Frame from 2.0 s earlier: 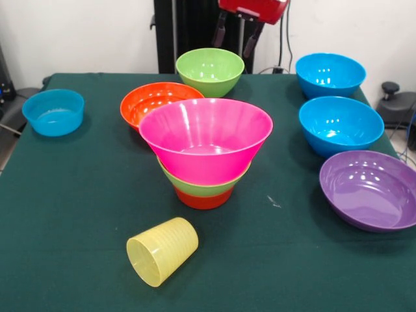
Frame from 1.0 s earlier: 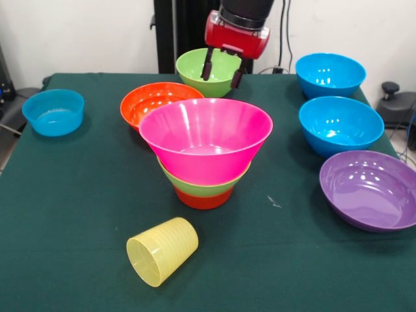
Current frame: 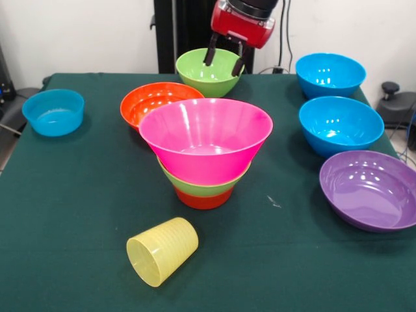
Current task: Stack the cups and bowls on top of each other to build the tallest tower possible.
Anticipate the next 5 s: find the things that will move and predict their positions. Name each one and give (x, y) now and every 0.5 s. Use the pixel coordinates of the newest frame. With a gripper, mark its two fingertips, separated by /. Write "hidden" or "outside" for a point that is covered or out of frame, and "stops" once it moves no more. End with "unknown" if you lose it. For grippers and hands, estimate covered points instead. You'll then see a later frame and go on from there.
gripper: (232, 76)/(212, 67) (232, 73)/(212, 64) (236, 73)/(217, 64) (241, 72)/(222, 64) (243, 76)/(224, 67) (245, 86)/(226, 78) (245, 92)/(227, 84) (244, 93)/(226, 84) (243, 92)/(225, 84) (238, 86)/(221, 76) (228, 81)/(212, 71)

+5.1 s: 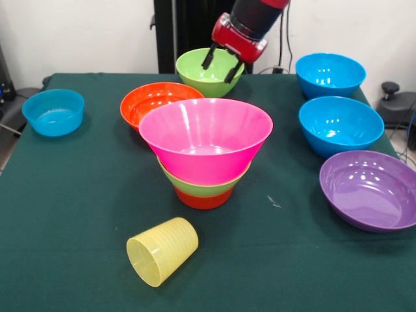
gripper: (226, 82)/(209, 71) (219, 85)/(203, 74) (227, 85)/(212, 73) (236, 82)/(222, 69) (236, 79)/(223, 66) (235, 77)/(223, 63) (235, 76)/(223, 63) (237, 84)/(226, 71) (244, 87)/(233, 75) stops

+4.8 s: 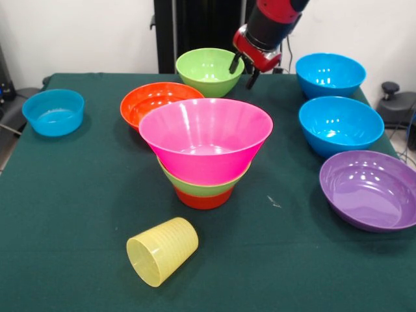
light green bowl: (210, 72) (210, 72) (210, 72) (209, 72) (208, 71) (208, 69) (206, 68) (204, 68) (205, 66) (210, 56) (208, 55)
gripper: (245, 88)/(234, 76) (241, 91)/(230, 80) (240, 91)/(229, 79) (236, 89)/(225, 77) (231, 90)/(220, 78) (230, 95)/(219, 83) (228, 93)/(222, 87) (224, 89)/(224, 89) (226, 86)/(226, 86) (230, 76)/(230, 76) (229, 74)/(229, 74)

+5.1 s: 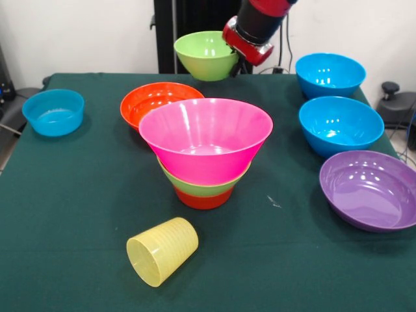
light green bowl: (207, 55) (204, 57) (202, 44) (200, 31) (198, 24) (196, 32) (196, 52) (199, 62) (201, 64) (201, 67) (200, 74)
gripper: (229, 75)/(229, 75) (229, 78)/(229, 78) (230, 66)/(230, 66) (228, 51)/(228, 51) (227, 45)/(227, 45) (227, 55)/(227, 55) (228, 77)/(228, 77) (233, 87)/(233, 87) (234, 88)/(234, 88) (233, 91)/(233, 91) (231, 99)/(231, 99)

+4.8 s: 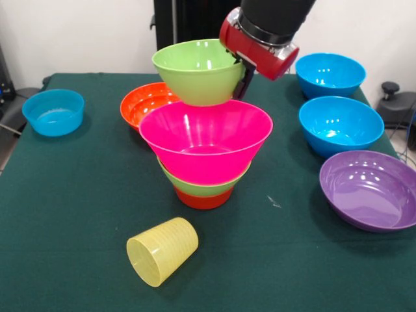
light green bowl: (201, 71) (199, 78) (198, 85) (196, 97) (190, 112) (188, 119) (190, 120) (193, 122) (194, 123) (196, 128) (197, 132)
large pink bowl: (205, 139) (205, 139) (205, 139) (205, 139) (205, 139) (202, 139) (202, 139) (198, 135) (196, 131) (199, 135) (200, 139)
light green bowl: (204, 166) (204, 166) (204, 166) (204, 166) (204, 166) (204, 165) (204, 165) (200, 161) (197, 157) (199, 163) (200, 168)
gripper: (232, 96)/(232, 96) (230, 103)/(230, 103) (230, 108)/(230, 108) (231, 114)/(231, 114) (222, 134)/(222, 134) (220, 142)/(220, 142) (223, 142)/(223, 142) (227, 145)/(227, 145) (226, 146)/(226, 146) (229, 149)/(223, 144) (234, 154)/(214, 140)

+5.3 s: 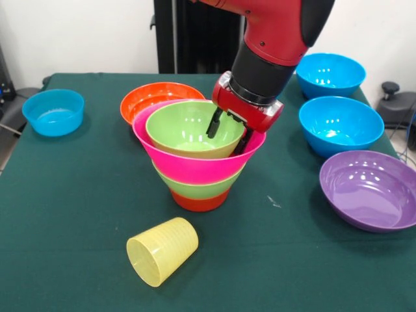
gripper: (233, 154)/(213, 140) (233, 152)/(213, 139) (238, 148)/(218, 134) (255, 132)/(233, 119) (279, 119)/(254, 106) (313, 117)/(287, 105) (334, 114)/(309, 103) (337, 117)/(313, 106) (310, 133)/(289, 121) (292, 138)/(274, 125) (301, 116)/(282, 102)

